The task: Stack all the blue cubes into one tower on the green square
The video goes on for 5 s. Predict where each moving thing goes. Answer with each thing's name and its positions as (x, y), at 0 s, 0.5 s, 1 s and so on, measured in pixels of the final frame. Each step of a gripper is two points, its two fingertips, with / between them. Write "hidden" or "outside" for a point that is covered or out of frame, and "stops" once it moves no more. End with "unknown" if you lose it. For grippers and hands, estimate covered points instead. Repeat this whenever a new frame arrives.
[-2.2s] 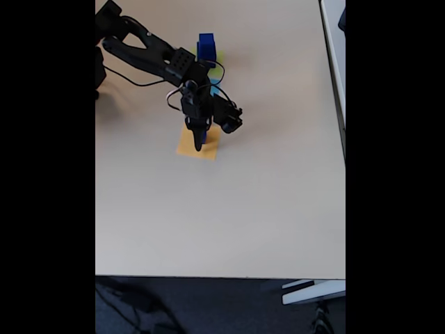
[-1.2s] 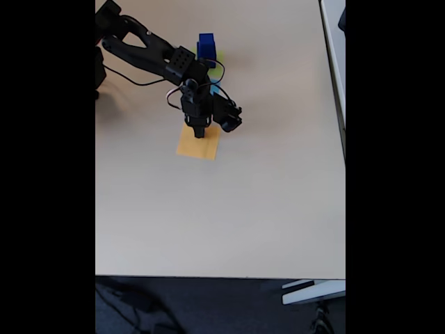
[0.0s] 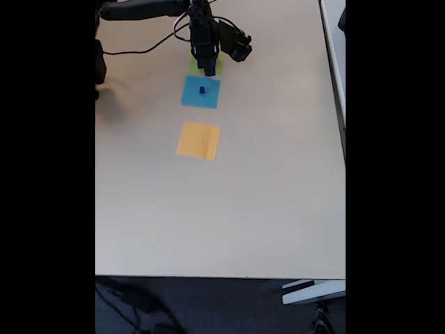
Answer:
small blue cube: hidden (205, 40) (207, 29) (209, 26) (209, 29) (208, 32) stops
gripper: (212, 67)/(211, 72) (209, 44)/(208, 50) (207, 30)/(207, 35) (212, 25)/(211, 31) (210, 29)/(209, 35) stops

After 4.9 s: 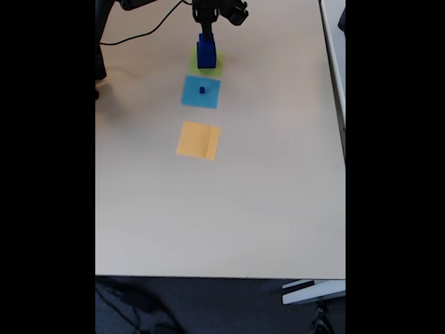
gripper: (209, 33)/(209, 38) (209, 33)/(209, 38) (209, 33)/(209, 38) (209, 33)/(209, 39) (209, 32)/(208, 44) (209, 31)/(208, 48) (215, 14)/(217, 32) (227, 28)/(232, 46) (222, 60)/(224, 77) (217, 76)/(218, 91) (209, 81)/(209, 95)

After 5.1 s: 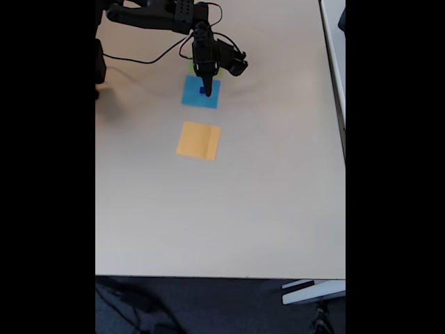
gripper: (209, 81)/(209, 95) (206, 84)/(206, 97) (205, 86)/(205, 98) (205, 87)/(206, 97) (205, 87)/(206, 94) (205, 87)/(205, 94) (202, 88)/(203, 94) stops

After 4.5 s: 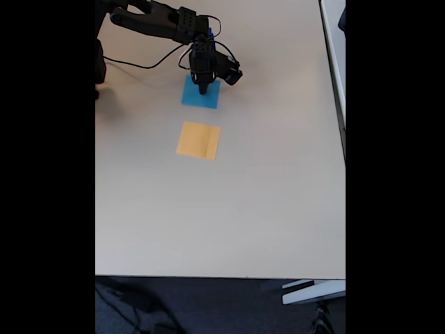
gripper: (203, 89)/(203, 92) (203, 89)/(203, 91) (204, 89)/(204, 90) (212, 79)/(212, 80) (214, 54)/(214, 56) (212, 39)/(212, 41) (210, 34)/(210, 36) (207, 29)/(207, 31) (207, 28)/(207, 30) stops

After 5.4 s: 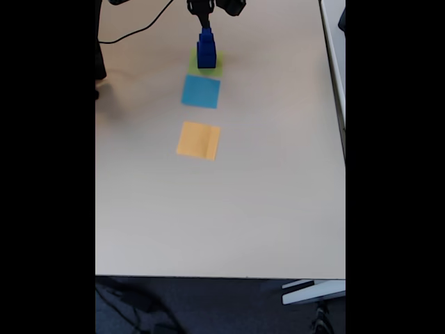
gripper: (209, 25)/(209, 27) (210, 28)/(210, 30) (210, 28)/(210, 30) (209, 29)/(209, 30) (208, 31)/(208, 32) (208, 31)/(208, 33) (209, 32)/(209, 37) (209, 32)/(209, 37) (209, 31)/(209, 37) (210, 30)/(210, 36) (209, 27)/(209, 33)

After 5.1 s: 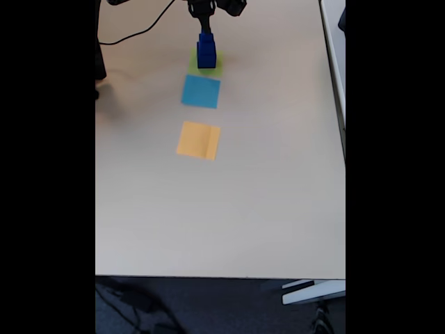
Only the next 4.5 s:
gripper: (209, 27)/(209, 33) (209, 27)/(209, 32) (208, 25)/(209, 30) (208, 25)/(209, 30) (210, 15)/(211, 20) (196, 7)/(196, 7) (165, 45)/(166, 45) (162, 63)/(162, 63) (163, 73)/(163, 73) (160, 73)/(160, 73)

